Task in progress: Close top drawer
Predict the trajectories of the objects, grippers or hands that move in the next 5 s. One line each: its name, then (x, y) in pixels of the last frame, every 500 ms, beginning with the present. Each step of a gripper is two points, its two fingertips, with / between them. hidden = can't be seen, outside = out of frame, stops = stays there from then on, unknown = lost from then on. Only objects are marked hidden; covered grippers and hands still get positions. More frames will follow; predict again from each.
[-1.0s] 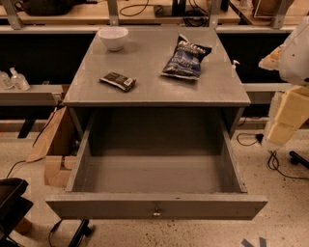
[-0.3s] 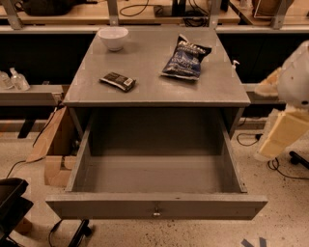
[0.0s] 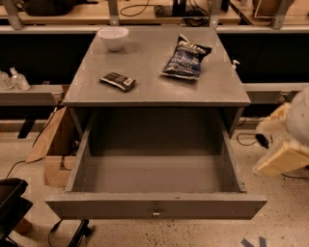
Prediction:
grey top drawer: (156, 165) (156, 165) (156, 165) (156, 165) (156, 165) (156, 165) (157, 161) (156, 157) (157, 154) (157, 151) (156, 148)
robot gripper: (257, 128)/(255, 170) (254, 187)/(254, 200) (249, 212)/(249, 217) (242, 221)/(242, 226) (236, 234)/(236, 239) (222, 224)/(222, 229) (213, 217)/(214, 221) (207, 206)/(208, 211) (205, 201)/(206, 206) (203, 194)/(203, 198) (199, 185)/(200, 190)

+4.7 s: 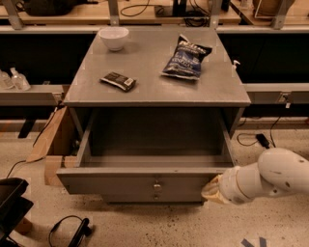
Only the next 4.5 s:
grey top drawer: (156, 151) (156, 146) (156, 145) (156, 145) (156, 144) (156, 142) (156, 138) (156, 138) (157, 136) (156, 130)
robot gripper: (202, 191)/(202, 195) (198, 183)/(199, 187) (197, 180)/(197, 184) (196, 180)/(197, 184) (197, 178)/(196, 192) (198, 173)/(196, 206) (201, 164)/(195, 207) (196, 173)/(195, 188) (196, 171)/(196, 176) (197, 160)/(198, 164)

